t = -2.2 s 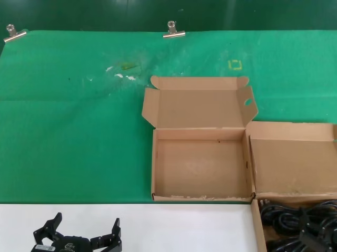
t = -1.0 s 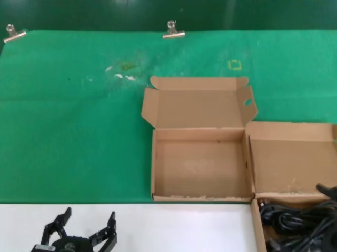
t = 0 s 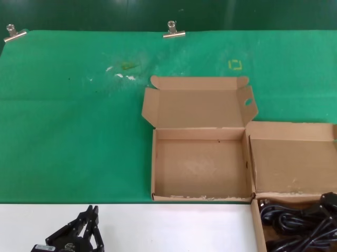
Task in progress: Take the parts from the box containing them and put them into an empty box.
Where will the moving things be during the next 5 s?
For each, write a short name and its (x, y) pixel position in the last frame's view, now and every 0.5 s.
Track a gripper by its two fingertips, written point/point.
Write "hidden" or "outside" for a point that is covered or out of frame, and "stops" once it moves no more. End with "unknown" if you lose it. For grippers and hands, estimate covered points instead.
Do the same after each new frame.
right gripper: (301, 250)/(303, 213) (302, 243)/(303, 216) (302, 237)/(304, 218) (299, 232)/(302, 220) (298, 228)/(301, 221) (302, 229)/(304, 220) (308, 233)/(309, 218) (310, 239)/(307, 216) (311, 242)/(307, 216) (313, 240)/(310, 224) (310, 233)/(308, 226)

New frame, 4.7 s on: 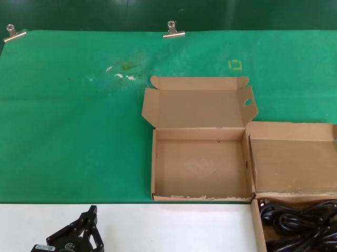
bundled black power cord: (311, 238) (305, 230) (269, 184) (220, 152) (200, 149) (202, 148) stops
left gripper: (93, 205)/(96, 206) (93, 205)/(96, 206) (93, 205)/(96, 206) (93, 206)/(96, 206) (93, 206)/(97, 206) (93, 206)/(97, 206) (93, 206)/(97, 206) (83, 206)/(102, 208) (73, 209)/(107, 211) (62, 213)/(110, 217) (54, 217)/(112, 221)
right gripper: (313, 238)/(312, 230) (308, 230)/(305, 223) (272, 184)/(270, 177) (222, 153)/(221, 145) (201, 150)/(199, 139) (210, 150)/(205, 124) (219, 149)/(211, 109) (200, 163)/(204, 112) (194, 172)/(211, 118) (205, 174)/(240, 131) (229, 181)/(280, 151)

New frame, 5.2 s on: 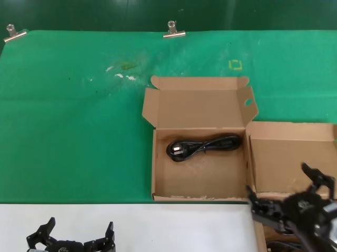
right gripper: (247, 186)/(303, 164) (289, 206)/(336, 193) stops

